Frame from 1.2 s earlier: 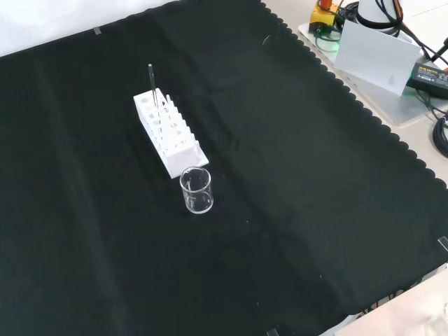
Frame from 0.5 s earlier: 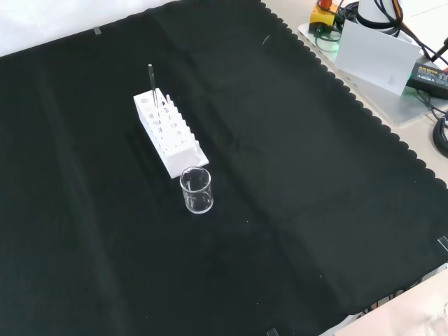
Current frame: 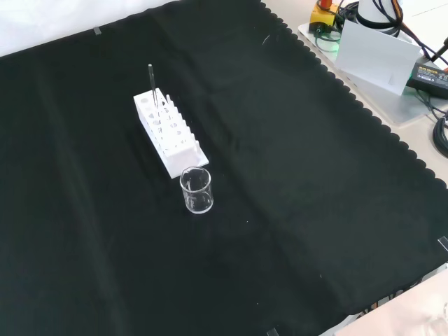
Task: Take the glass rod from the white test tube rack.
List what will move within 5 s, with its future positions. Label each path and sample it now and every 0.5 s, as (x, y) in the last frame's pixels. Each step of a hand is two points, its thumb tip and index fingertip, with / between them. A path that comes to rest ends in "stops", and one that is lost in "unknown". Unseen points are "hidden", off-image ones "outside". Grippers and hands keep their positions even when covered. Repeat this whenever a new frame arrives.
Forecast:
white five-fingered robot hand: outside outside outside outside outside (188, 10)/(136, 0) (183, 21)/(129, 11) (182, 30)/(128, 23) (182, 39)/(129, 35) (181, 51)/(130, 49) (179, 58)/(130, 59)

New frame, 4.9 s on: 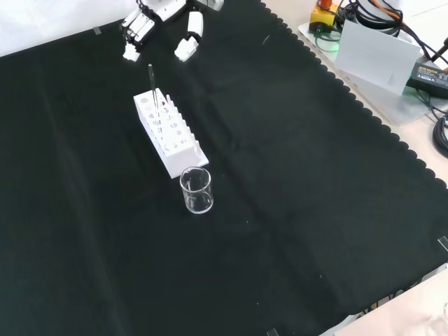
clear glass rod: (156, 104) (156, 104) (156, 104) (156, 104) (156, 104) (156, 104) (155, 104) (154, 104) (154, 102) (155, 92) (154, 79)
white five-fingered robot hand: (180, 57)/(130, 57) (175, 61)/(130, 63) (170, 65)/(130, 69) (166, 68)/(132, 74) (163, 71)/(137, 76) (160, 73)/(142, 78) (156, 75)/(143, 78) (153, 76)/(142, 77) (153, 72)/(144, 75) (158, 59)/(149, 60) (165, 42)/(156, 43)

